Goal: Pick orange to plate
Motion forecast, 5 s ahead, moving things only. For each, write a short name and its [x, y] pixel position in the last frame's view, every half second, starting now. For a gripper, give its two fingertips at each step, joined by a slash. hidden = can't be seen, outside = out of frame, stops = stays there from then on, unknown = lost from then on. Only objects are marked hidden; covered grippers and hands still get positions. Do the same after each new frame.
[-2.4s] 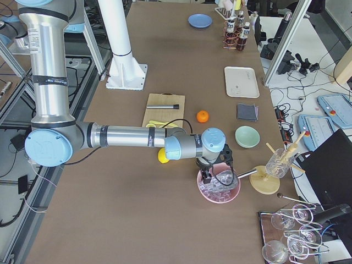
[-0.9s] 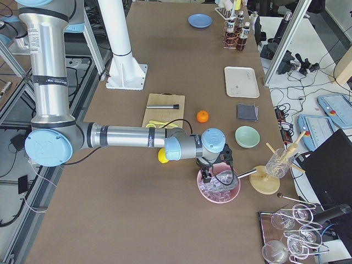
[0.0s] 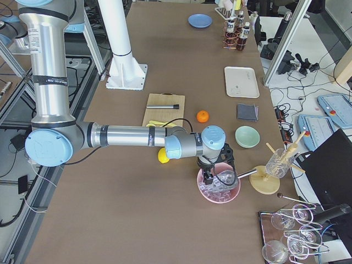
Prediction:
blue plate: [200, 21] [200, 21] [200, 21] [200, 21] [200, 21] [200, 21] [200, 21] [201, 24] [202, 30] [202, 36] [195, 52]
left gripper: outside outside [200, 11]/[200, 8] [200, 12]/[200, 9] [200, 14]/[200, 11] [200, 16]/[200, 13] [199, 16]/[199, 15] [199, 19]/[199, 18] [199, 23]/[199, 22] [199, 29]/[199, 28] [191, 43]/[191, 42]
right gripper: [209, 184]/[206, 177] [209, 183]/[206, 175] [210, 181]/[207, 173] [210, 180]/[207, 172] [210, 179]/[207, 171] [210, 178]/[207, 170] [210, 177]/[207, 169] [211, 165]/[208, 158] [211, 144]/[209, 137] [212, 125]/[210, 118] [209, 123]/[208, 116]

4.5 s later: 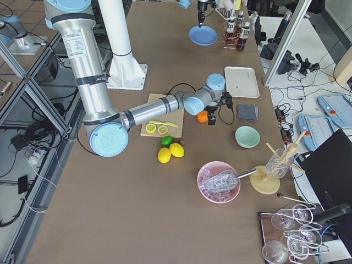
blue plate: [203, 35] [195, 50] [188, 66] [184, 71] [183, 74] stops
orange: [202, 116] [202, 116] [202, 116] [202, 116] [202, 116] [203, 102] [197, 86] [186, 74] [182, 71] stops
left gripper: [200, 28]/[200, 26] [191, 42]/[191, 41] [183, 57]/[183, 56] [179, 62]/[179, 61] [179, 65]/[179, 63] [184, 59]/[181, 56] [190, 50]/[187, 47] [196, 42]/[194, 38] [198, 39]/[196, 35] stops
right gripper: [212, 125]/[210, 118] [209, 123]/[208, 116] [207, 122]/[206, 115] [206, 122]/[204, 114] [205, 121]/[204, 113] [206, 107]/[204, 100] [199, 91]/[198, 84] [187, 78]/[186, 71] [182, 76]/[182, 68] stops

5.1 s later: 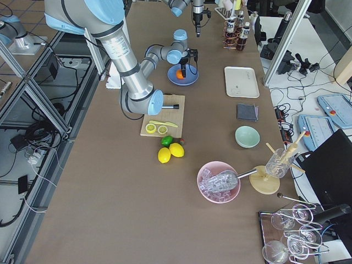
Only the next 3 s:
right gripper: [184, 77]/[183, 70] [189, 117]/[187, 109] [193, 157]/[191, 148] [196, 187]/[194, 178] [195, 193]/[193, 184] stops

